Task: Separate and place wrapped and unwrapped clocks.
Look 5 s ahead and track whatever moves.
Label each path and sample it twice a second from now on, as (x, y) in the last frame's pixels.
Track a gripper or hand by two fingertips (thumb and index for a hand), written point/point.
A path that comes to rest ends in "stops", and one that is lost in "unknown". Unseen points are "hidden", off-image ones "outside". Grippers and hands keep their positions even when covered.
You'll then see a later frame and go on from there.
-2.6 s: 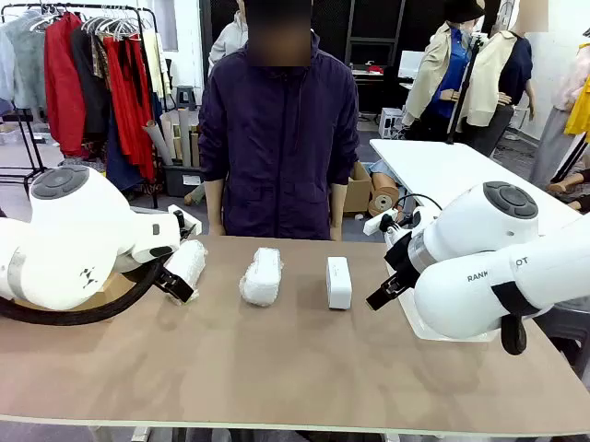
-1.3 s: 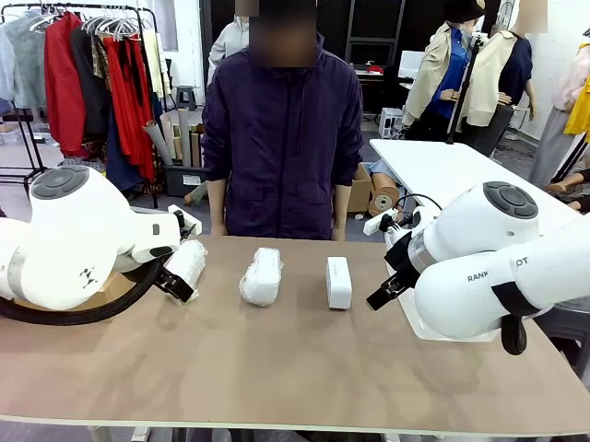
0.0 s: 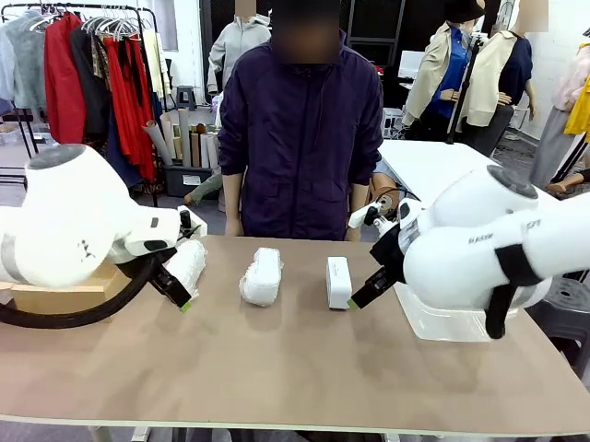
hand on the left: (242, 239)/(236, 248) (245, 238)/(238, 247) (247, 237)/(240, 246) (249, 236)/(243, 244) (251, 234)/(244, 242) (254, 232)/(248, 239) (254, 232)/(247, 238) (249, 235)/(242, 242) (247, 235)/(241, 242) (258, 221)/(251, 223) (268, 207)/(260, 204)
hand on the right: (347, 244)/(351, 253) (348, 244)/(353, 253) (349, 243)/(354, 253) (351, 243)/(357, 252) (355, 242)/(360, 251) (358, 241)/(363, 250) (355, 242)/(361, 251) (348, 243)/(354, 253) (345, 245)/(350, 254) (348, 244)/(353, 253) (350, 244)/(355, 253)
robot's left gripper: (186, 308)/(161, 284) (150, 261)/(142, 233) (135, 239)/(137, 209) (133, 239)/(135, 209) (119, 240)/(132, 211) (114, 209)/(132, 184) (118, 203)/(133, 182) stops
robot's right gripper: (376, 284)/(351, 305) (387, 247)/(376, 271) (405, 223)/(403, 248) (405, 225)/(403, 249) (409, 208)/(413, 233) (414, 188)/(424, 211) (413, 181)/(423, 201) stops

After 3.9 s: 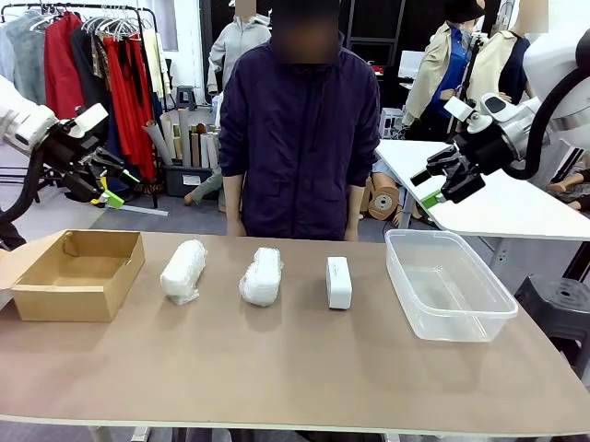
hand on the left: (245, 238)/(239, 246) (256, 224)/(249, 227) (266, 210)/(258, 208) (277, 196)/(268, 189) (284, 208)/(266, 218) (286, 212)/(263, 230) (284, 211)/(263, 231) (282, 210)/(263, 231) (282, 208)/(265, 229) stops
hand on the right: (345, 245)/(349, 254) (347, 244)/(352, 254) (350, 244)/(355, 253) (352, 243)/(358, 252) (358, 242)/(363, 252) (360, 242)/(365, 251) (356, 241)/(361, 250) (351, 241)/(355, 250) stops
robot's left gripper: (120, 206)/(136, 185) (121, 206)/(136, 185) (121, 206)/(136, 185) (121, 206)/(136, 185) (121, 206)/(136, 185) (120, 206)/(136, 185) (120, 206)/(136, 185) (130, 197)/(141, 179) (167, 170)/(160, 153) (217, 178)/(206, 156) (226, 185)/(216, 163)

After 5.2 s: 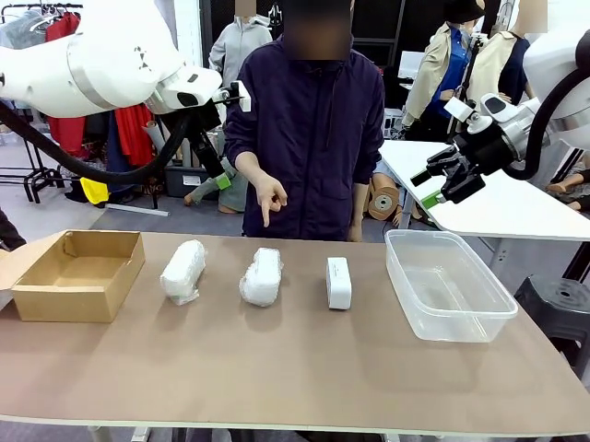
bubble-wrapped white clock: (262, 276) (262, 276) (262, 276) (262, 276) (262, 276) (262, 276) (262, 276) (262, 276) (261, 277) (253, 259) (243, 218)
hand on the left: (284, 204)/(266, 227) (283, 205)/(265, 227) (283, 206)/(264, 228) (282, 207)/(264, 229) (282, 208)/(264, 230) (281, 209)/(264, 230) outside outside outside (234, 229)/(227, 236) outside
robot's left gripper: (226, 184)/(216, 162) (243, 196)/(219, 177) (270, 232)/(234, 220) (283, 242)/(246, 235) (285, 242)/(248, 235) (288, 254)/(252, 248) (293, 271)/(258, 267) (288, 271)/(253, 267) (277, 277)/(252, 274) (269, 264)/(249, 261) (258, 218)/(237, 215)

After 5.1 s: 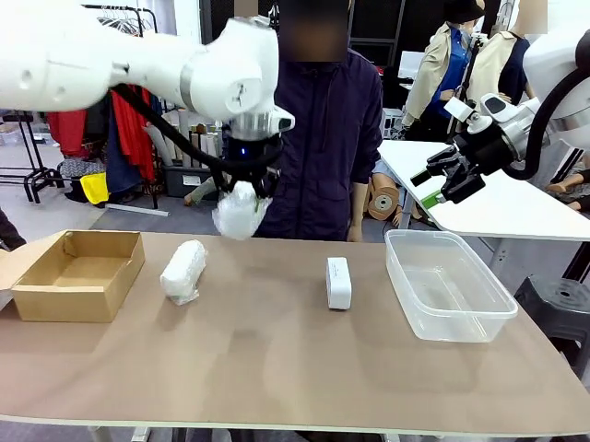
bubble-wrapped white clock: (242, 209) (240, 155) (242, 152) (242, 153) (239, 153) (236, 154) (206, 169) (158, 194) (111, 219) (99, 226) (89, 233)
robot's left gripper: (257, 206)/(235, 203) (257, 155)/(234, 152) (260, 150)/(236, 147) (260, 151)/(236, 148) (260, 151)/(236, 148) (260, 151)/(236, 148) (223, 164)/(200, 159) (169, 193)/(145, 186) (130, 217)/(106, 212) (104, 229)/(79, 224) (105, 232)/(81, 227)

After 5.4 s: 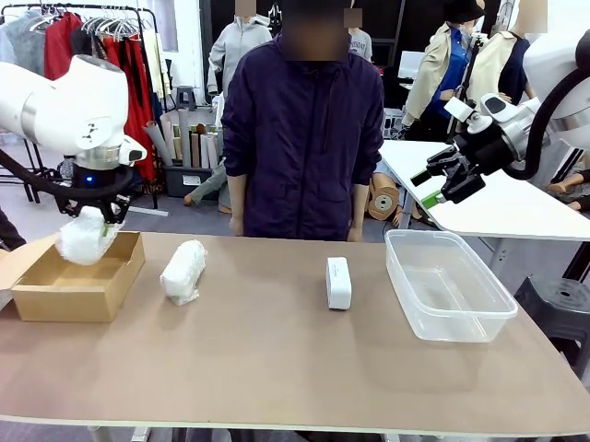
bubble-wrapped white clock: (87, 236) (78, 246) (70, 257) (62, 267) (64, 270) stops
robot's left gripper: (103, 234)/(79, 229) (85, 251)/(61, 247) (84, 261)/(62, 257) (76, 269)/(54, 264) (78, 275)/(55, 269) (85, 265)/(45, 256) (83, 244)/(40, 236) (87, 240)/(42, 236) stops

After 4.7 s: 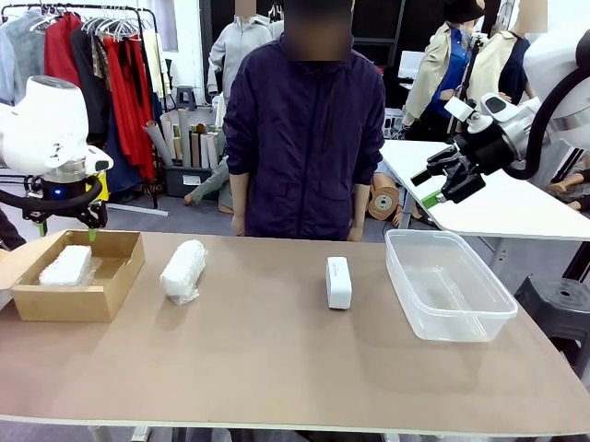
hand on the left: (245, 236)/(240, 243) (246, 236)/(241, 243) (246, 236)/(241, 243) (246, 236)/(241, 243) (246, 236)/(241, 243) (247, 236)/(241, 243) (249, 236)/(243, 243) (241, 236)/(235, 245) (231, 238)/(226, 246) (226, 239)/(221, 248) (226, 239)/(222, 248)
hand on the right: (348, 243)/(352, 252) (348, 243)/(353, 252) (348, 243)/(353, 252) (348, 243)/(354, 252) (348, 243)/(354, 252) (350, 243)/(355, 252) (353, 243)/(358, 252) (346, 245)/(351, 254) (344, 240)/(351, 245) (334, 213)/(342, 221) (326, 214)/(338, 234)
robot's left gripper: (88, 240)/(44, 234) (97, 236)/(57, 230) (105, 195)/(79, 187) (124, 172)/(118, 165) (118, 168)/(131, 161) (120, 168)/(132, 153) (123, 174)/(134, 155) stops

